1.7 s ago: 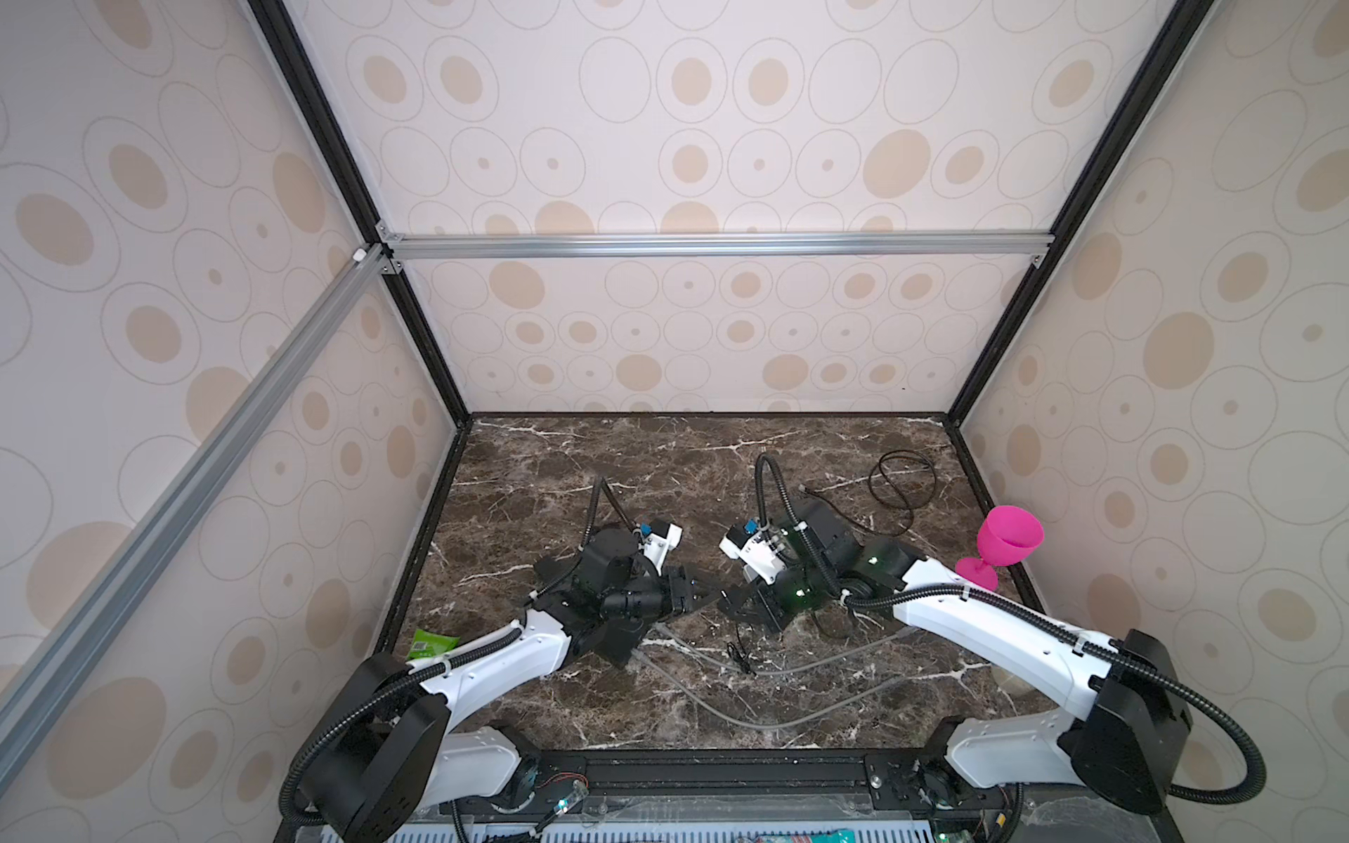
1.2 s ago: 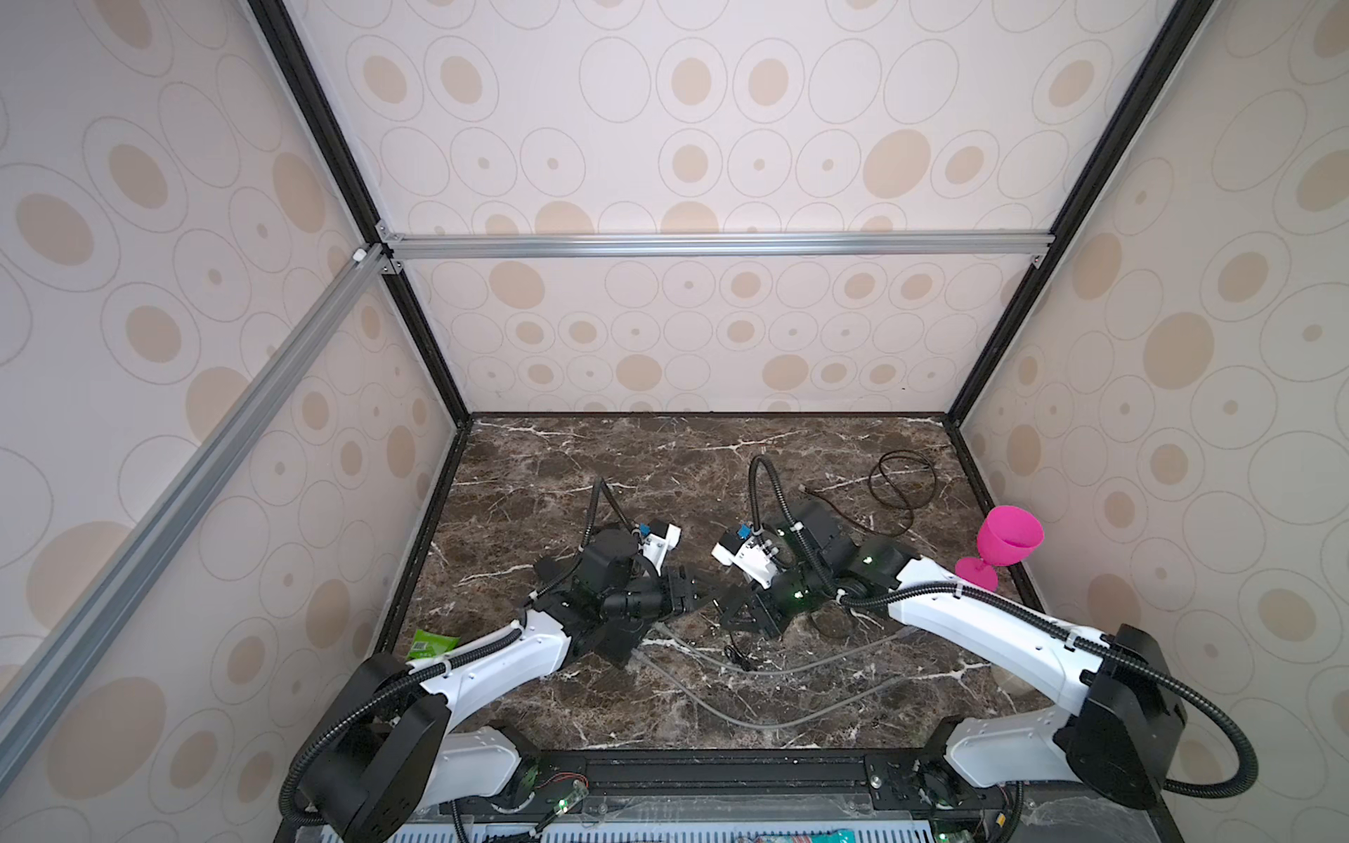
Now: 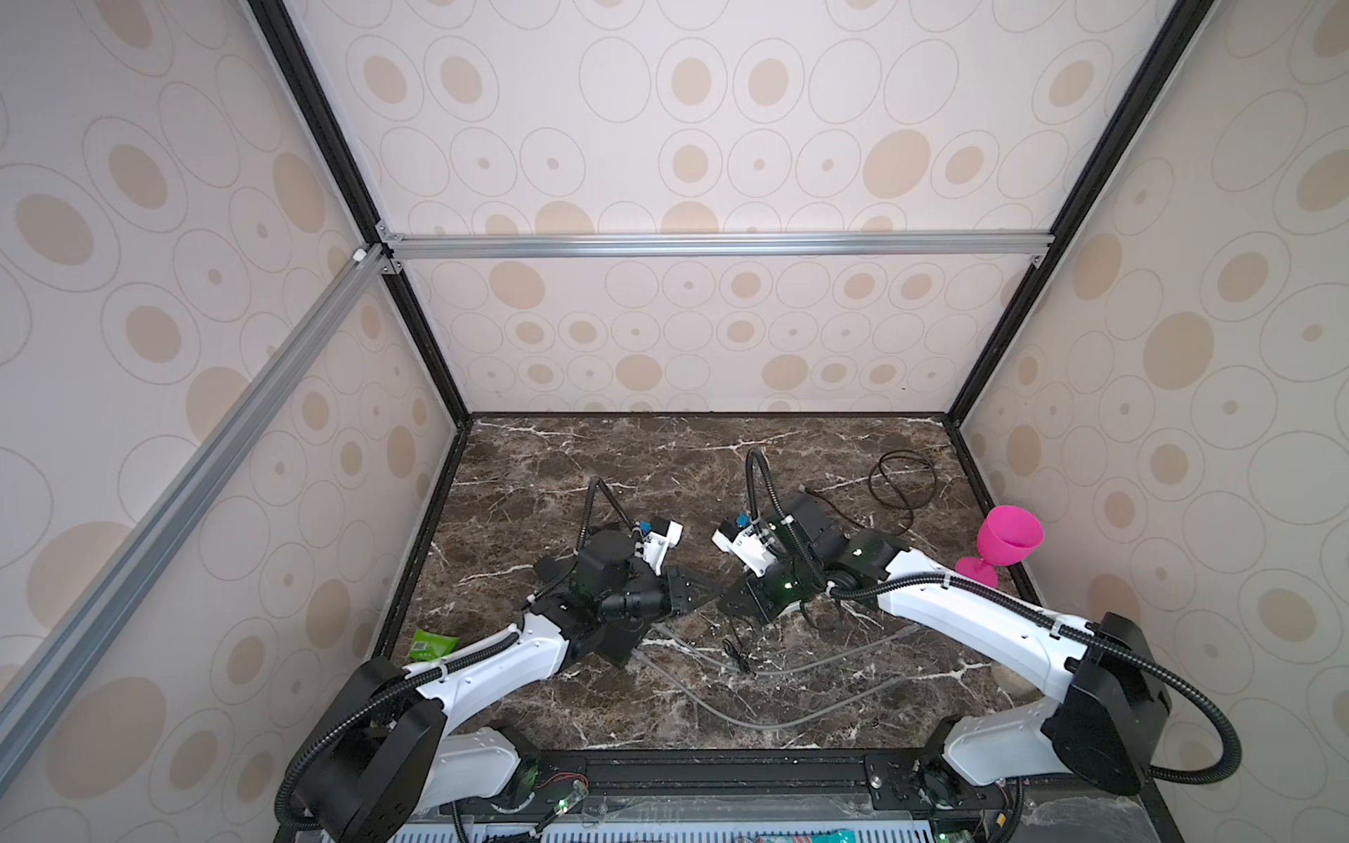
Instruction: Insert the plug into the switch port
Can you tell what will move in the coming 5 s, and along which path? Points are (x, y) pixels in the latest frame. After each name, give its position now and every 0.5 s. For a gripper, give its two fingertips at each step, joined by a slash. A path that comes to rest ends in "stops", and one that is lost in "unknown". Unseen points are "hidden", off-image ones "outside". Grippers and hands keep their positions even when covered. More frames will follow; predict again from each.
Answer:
right gripper: (719, 601)/(727, 613) (715, 592)/(724, 606) (717, 592)/(725, 607) (720, 595)/(727, 610) (722, 598)/(729, 613) (717, 615)/(728, 631) (716, 629)/(729, 646) (721, 637)/(734, 651) (725, 621)/(735, 636) (726, 607)/(735, 621) (721, 599)/(731, 613)

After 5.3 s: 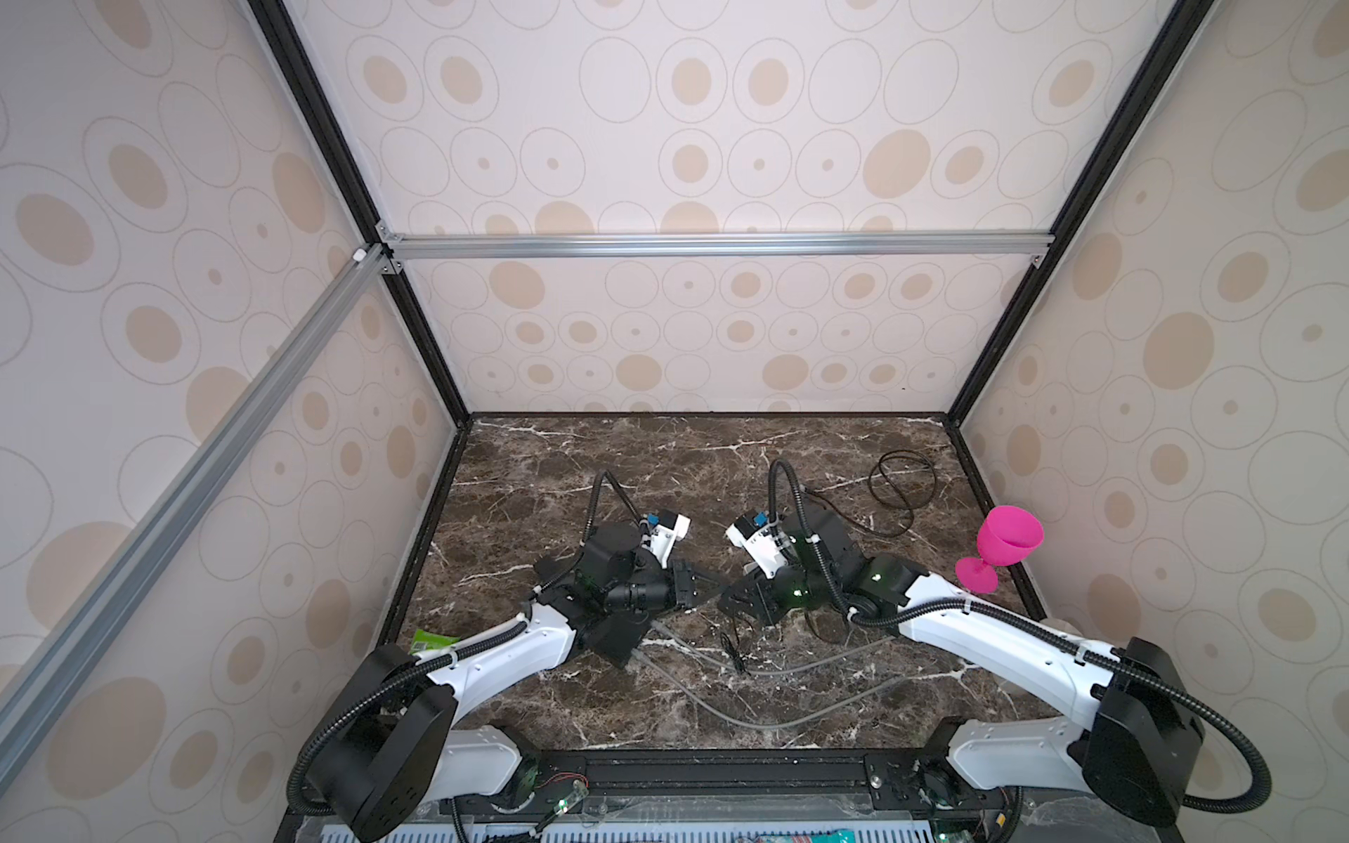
left gripper: (723, 580)/(721, 594) (723, 580)/(721, 594) (715, 571)/(712, 587) (697, 552)/(693, 570) (697, 554)/(693, 573) (706, 569)/(703, 586) (715, 583)/(713, 600) (722, 588)/(720, 603) stops

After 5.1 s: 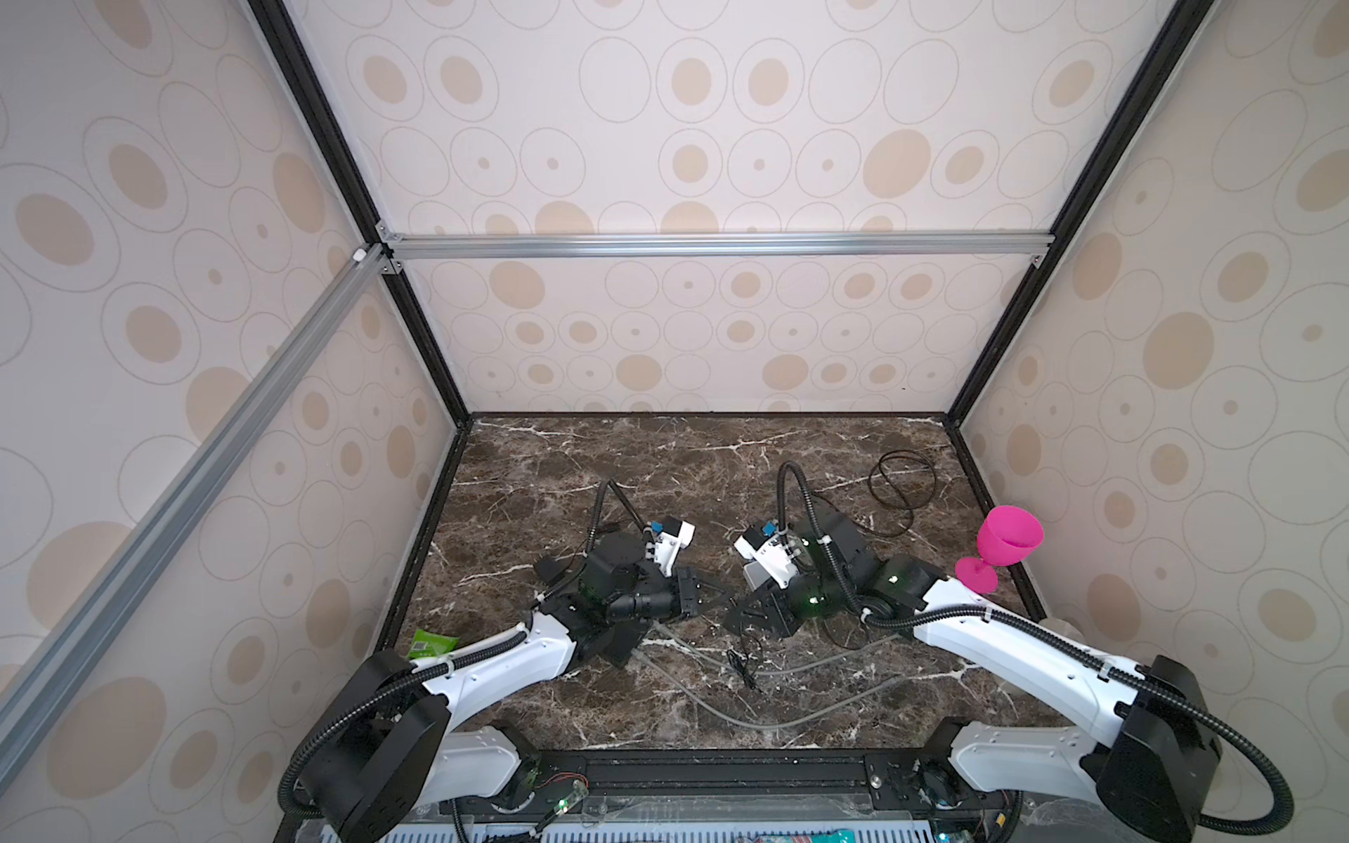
small white network switch: (771, 586) (771, 586) (771, 586) (773, 586) (776, 586) (776, 590) (776, 590) (776, 590) (755, 597) (735, 603) (733, 601)
black power adapter: (738, 617) (738, 617) (738, 617) (744, 617) (766, 619) (823, 633) stops
thin black cord with plug: (742, 662) (743, 662) (756, 660) (795, 646) (841, 623) (887, 630) (891, 632) (892, 638) (891, 641) (889, 642) (884, 629)
left gripper: (725, 588)/(723, 603) (726, 587)/(724, 603) (728, 581)/(726, 598) (739, 569)/(737, 587) (767, 567)/(761, 585) (795, 581)/(761, 594) (797, 576)/(755, 588) (801, 579)/(753, 588) (780, 593)/(736, 591) (760, 607)/(721, 595) (752, 616)/(723, 596)
right gripper: (731, 609)/(740, 622) (732, 608)/(741, 621) (748, 606)/(757, 618) (804, 601)/(813, 614) (875, 597)/(886, 610) (895, 604)/(903, 613) (892, 611)/(900, 619) (890, 621)/(898, 629) (886, 621)/(895, 629) (882, 618)/(891, 627) (877, 601)/(887, 609)

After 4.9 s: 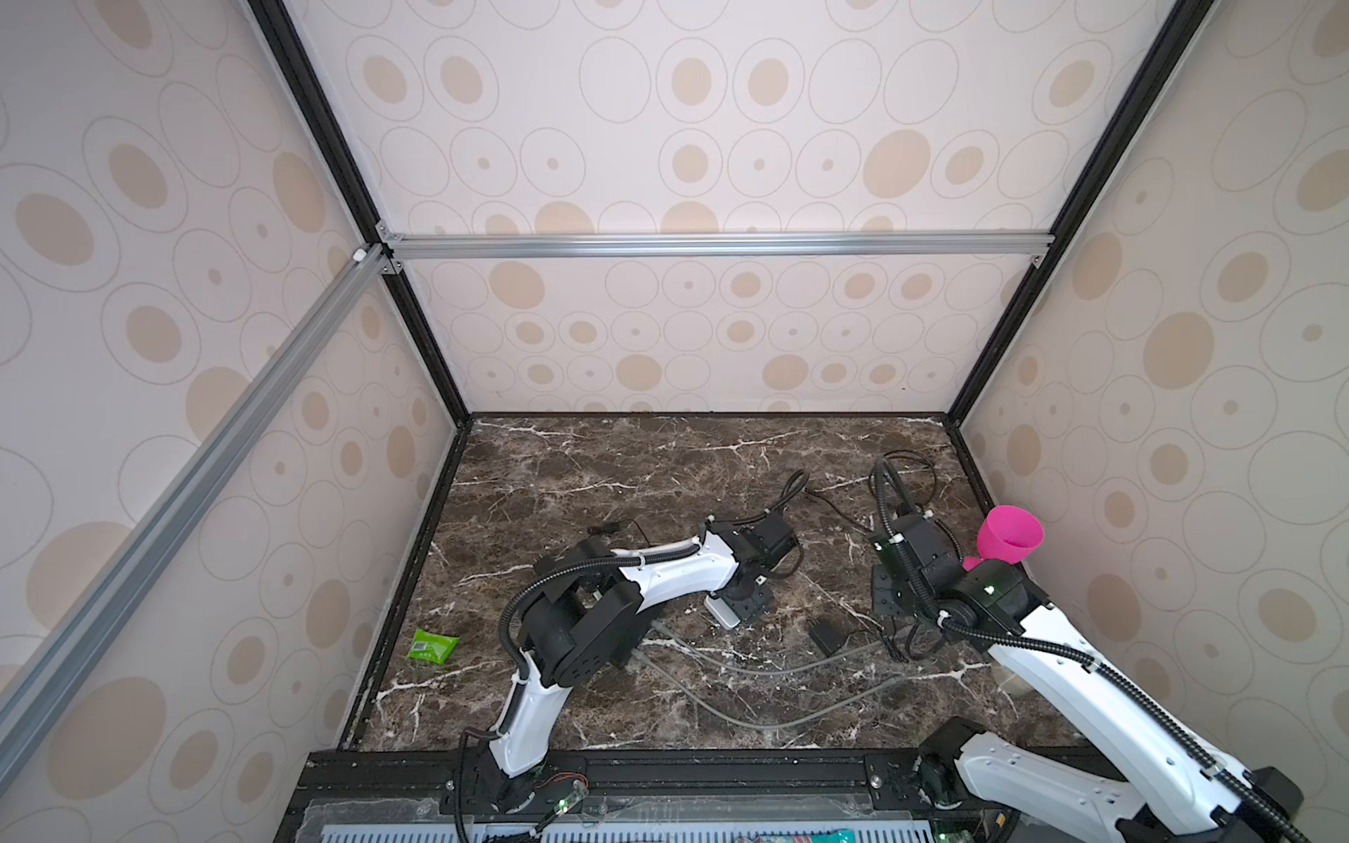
small white network switch: (731, 603) (744, 592) (767, 589) (772, 594) (774, 596) (774, 596) (774, 594) (774, 594) (774, 594) (766, 593) (728, 583)
black power adapter: (826, 634) (826, 628) (841, 611) (841, 611) (841, 612) (838, 617) stops
thin black cord with plug: (885, 636) (875, 577) (877, 575) (873, 589) (879, 600) (884, 618) (867, 643) (846, 669) (848, 673) (834, 665) (801, 662)
left gripper: (750, 617)/(721, 596) (763, 609)/(736, 594) (770, 611)/(749, 596) (767, 620)/(750, 607) (769, 626)/(752, 612) (776, 604)/(756, 600) (766, 593)/(754, 607) (759, 632)/(752, 652) (760, 625)/(754, 648) (761, 597)/(752, 622) (728, 568)/(719, 592)
right gripper: (877, 609)/(887, 617) (879, 546)/(887, 554) (873, 552)/(881, 561) (862, 573)/(871, 584) (872, 585)/(881, 596) (895, 605)/(904, 616) (878, 623)/(888, 635) (823, 629)/(832, 641) (823, 636)/(834, 647) (802, 620)/(812, 630) (755, 623)/(764, 632)

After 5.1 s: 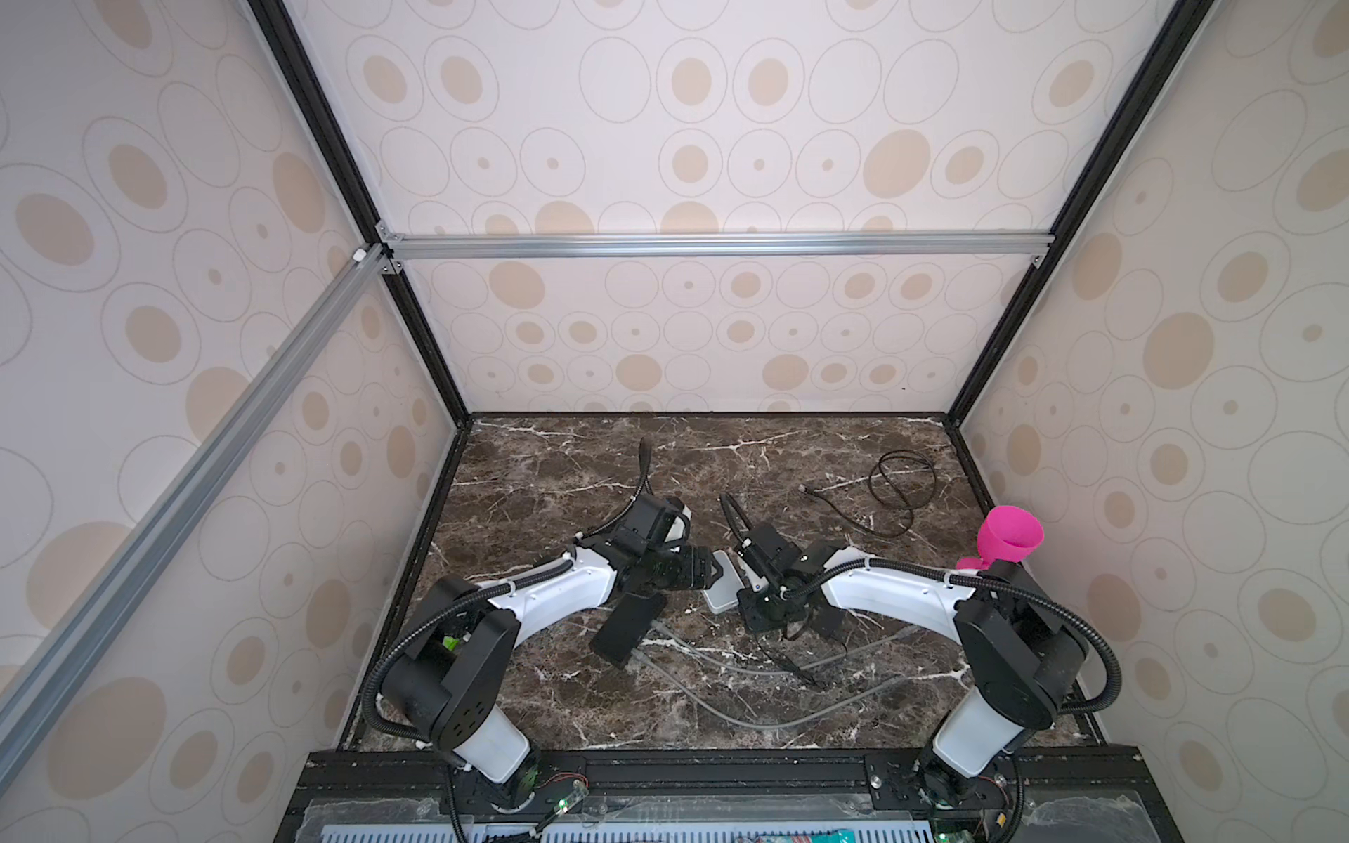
left gripper: (721, 563)/(712, 586) (723, 559)/(708, 574) (722, 561)/(706, 574) (725, 565)/(710, 580) (723, 562)/(707, 575) (723, 562)/(708, 576) (723, 564)/(708, 579) (730, 573)/(716, 591) (742, 567)/(728, 586) (754, 529)/(739, 545) (771, 520)/(755, 534)
right gripper: (746, 624)/(755, 632) (748, 628)/(757, 636) (748, 632)/(756, 641) (755, 632)/(763, 641) (747, 623)/(755, 632) (744, 619)/(752, 627) (744, 616)/(752, 625) (744, 612)/(752, 621) (753, 609)/(761, 617) (775, 607)/(784, 616) (811, 605)/(820, 615)

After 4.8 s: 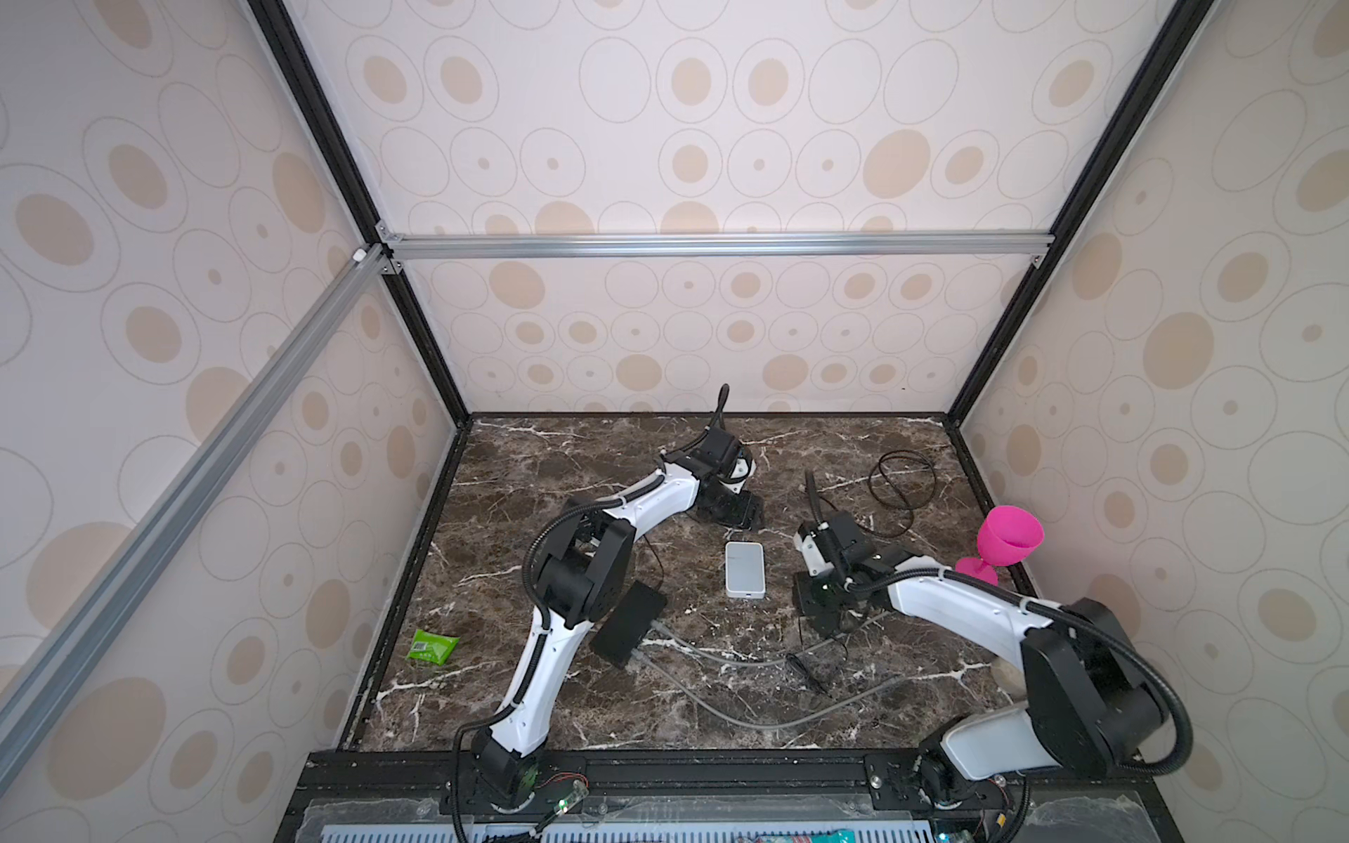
small white network switch: (744, 569) (744, 569) (729, 567) (710, 574) (702, 577) (704, 579) (712, 588) stops
thin black cord with plug: (807, 660) (809, 645) (812, 651) (815, 665) (784, 641) stops
left gripper: (763, 514)/(748, 529) (784, 529)/(765, 542) (763, 554)/(731, 558) (742, 558)/(709, 555) (729, 525)/(712, 535) (703, 548)/(684, 560) (704, 567)/(685, 580) stops
right gripper: (797, 607)/(805, 615) (833, 603)/(841, 613) (830, 607)/(839, 617) (801, 619)/(809, 628) (774, 592)/(782, 601) (756, 601)/(764, 609) (746, 606)/(754, 615) stops

